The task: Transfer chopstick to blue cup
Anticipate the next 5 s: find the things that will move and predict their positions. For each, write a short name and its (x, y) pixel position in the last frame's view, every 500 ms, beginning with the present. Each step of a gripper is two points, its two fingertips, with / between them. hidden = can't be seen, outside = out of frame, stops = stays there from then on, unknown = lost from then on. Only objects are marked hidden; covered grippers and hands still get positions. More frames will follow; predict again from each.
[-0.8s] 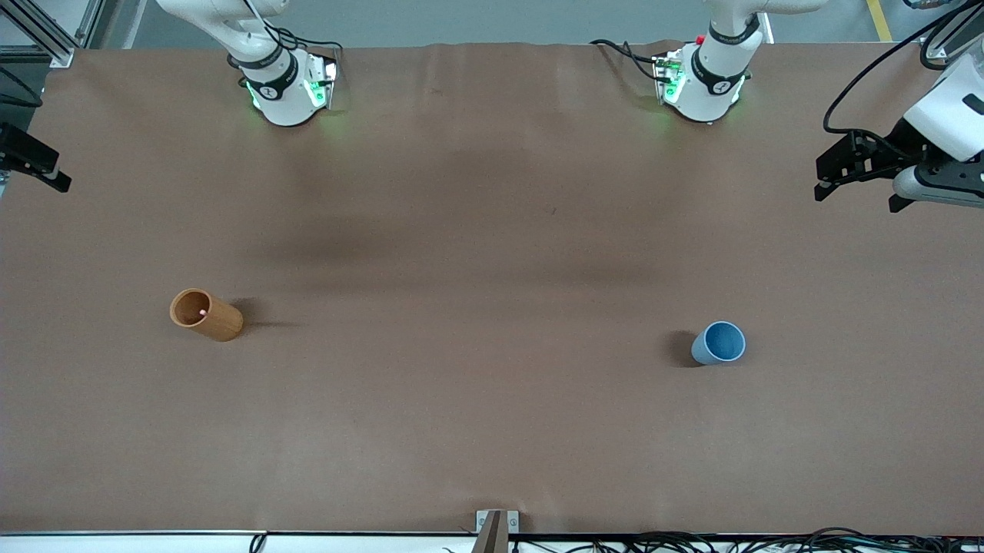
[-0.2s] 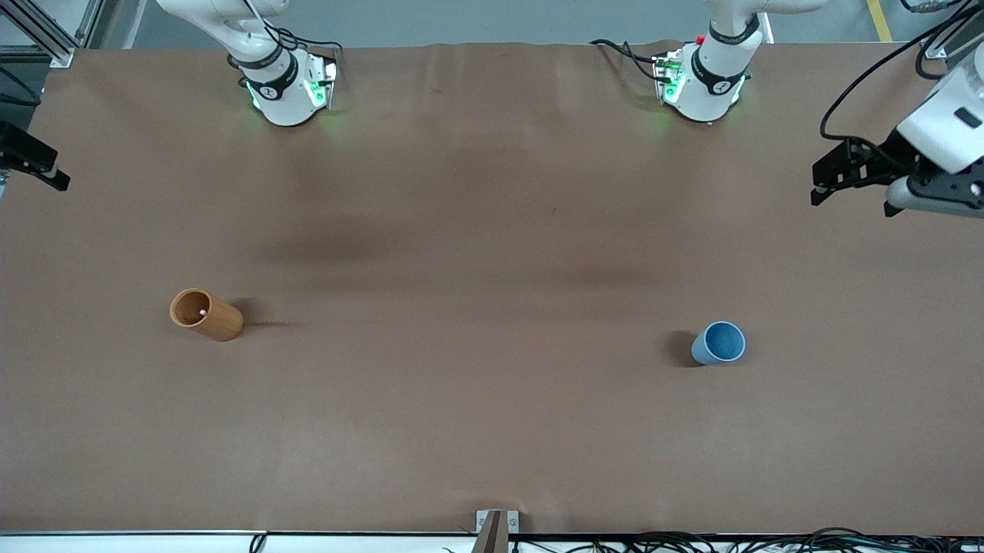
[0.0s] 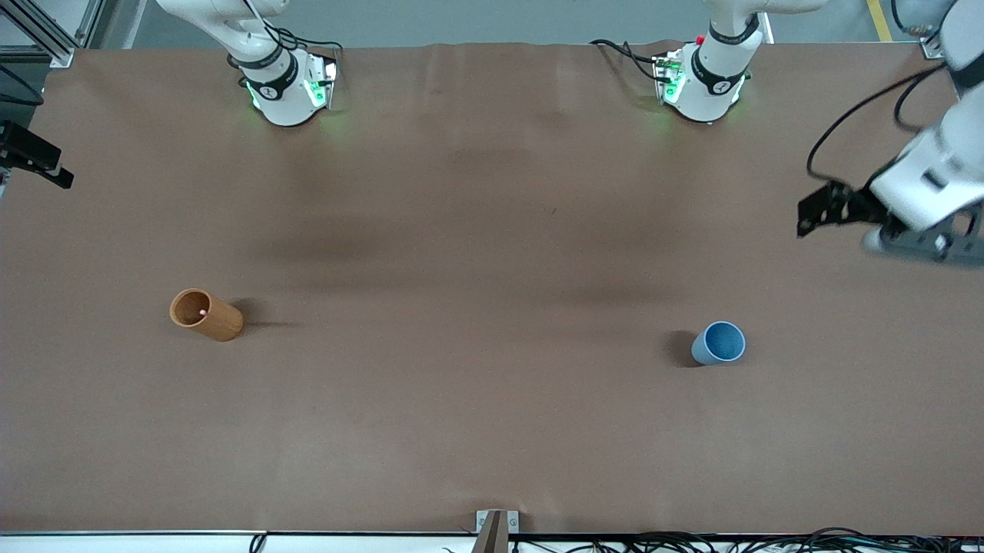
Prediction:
blue cup: (718, 344) (718, 344) (718, 344) (693, 340) (667, 337) (624, 326) (557, 307) (515, 297) stops
pink chopstick: (215, 318) (215, 318) (215, 318) hidden hidden hidden hidden hidden (191, 303) (203, 286) (317, 256)
robot's left gripper: (801, 232)/(864, 241) (753, 327)/(803, 333) (723, 348)/(768, 353) (723, 349)/(747, 350) (737, 356)/(739, 356) (641, 325)/(643, 324) (547, 292)/(549, 291) (530, 292)/(532, 291) (527, 299)/(529, 298) (522, 306)/(543, 296) (617, 300)/(669, 288)
robot's right gripper: (3, 184)/(69, 183) (16, 195)/(80, 194) (98, 248)/(153, 253) (173, 290)/(208, 300) (192, 309)/(214, 317) (194, 307)/(212, 315) (197, 311)/(203, 314) (182, 310)/(187, 313) (135, 287)/(140, 290) (150, 266)/(155, 268) (285, 228)/(291, 229)

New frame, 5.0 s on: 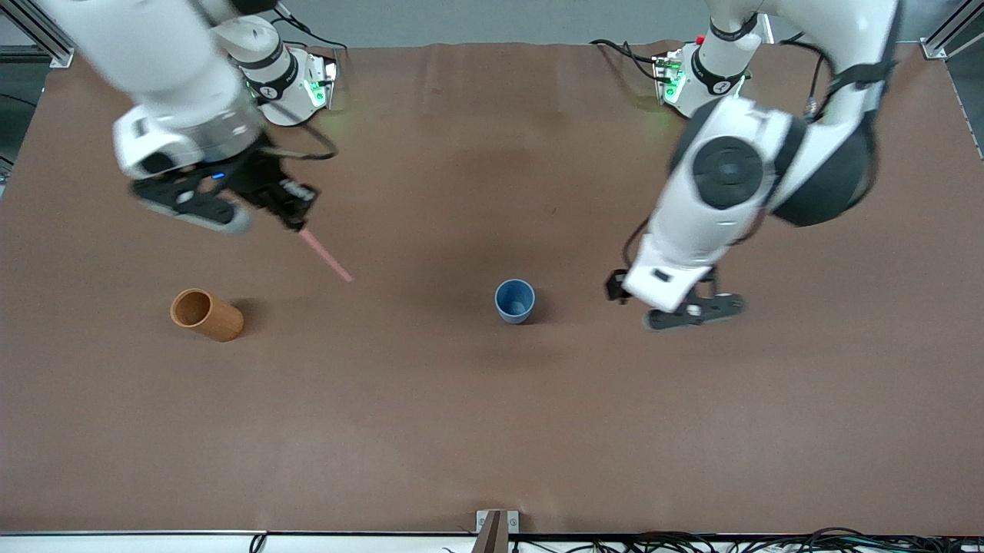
pink chopstick: (324, 253) (470, 263) (484, 268) (498, 273) (508, 278) (505, 285) (501, 278) stops
robot's left gripper: (624, 300)/(677, 289) (750, 271)/(812, 276) (796, 224)/(866, 233) stops
robot's right gripper: (294, 225)/(300, 227) (451, 232)/(456, 235) (503, 228)/(508, 230) (498, 240)/(503, 241) (497, 244)/(511, 250) (448, 252)/(486, 273) (230, 233)/(285, 257) (25, 185)/(91, 203) outside/(61, 170) outside/(66, 176) outside/(67, 183)

